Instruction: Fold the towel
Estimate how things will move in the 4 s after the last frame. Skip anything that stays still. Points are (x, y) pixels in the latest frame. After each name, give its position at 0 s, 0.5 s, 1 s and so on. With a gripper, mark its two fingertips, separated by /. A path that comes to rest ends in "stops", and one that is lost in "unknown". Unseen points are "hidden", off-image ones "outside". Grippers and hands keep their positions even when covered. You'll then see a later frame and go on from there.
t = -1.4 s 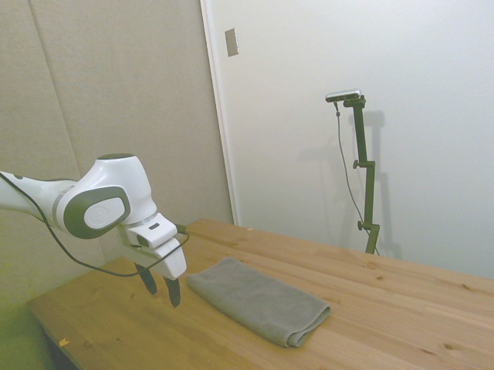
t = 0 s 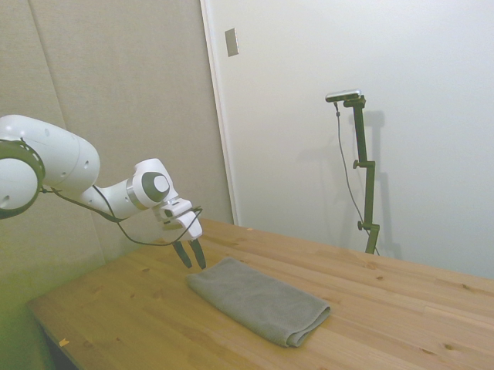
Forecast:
gray towel: (259, 301) (259, 301) (260, 301) (260, 301) (261, 300) (262, 295) (270, 297) (278, 299) (285, 303)
robot gripper: (190, 267)/(204, 269) (199, 272)/(213, 271) (206, 275)/(220, 274) (209, 276)/(222, 276) (214, 275)/(220, 276) (219, 261)/(224, 261) (244, 271)/(249, 272) (264, 280)/(269, 281) (276, 285)/(281, 287)

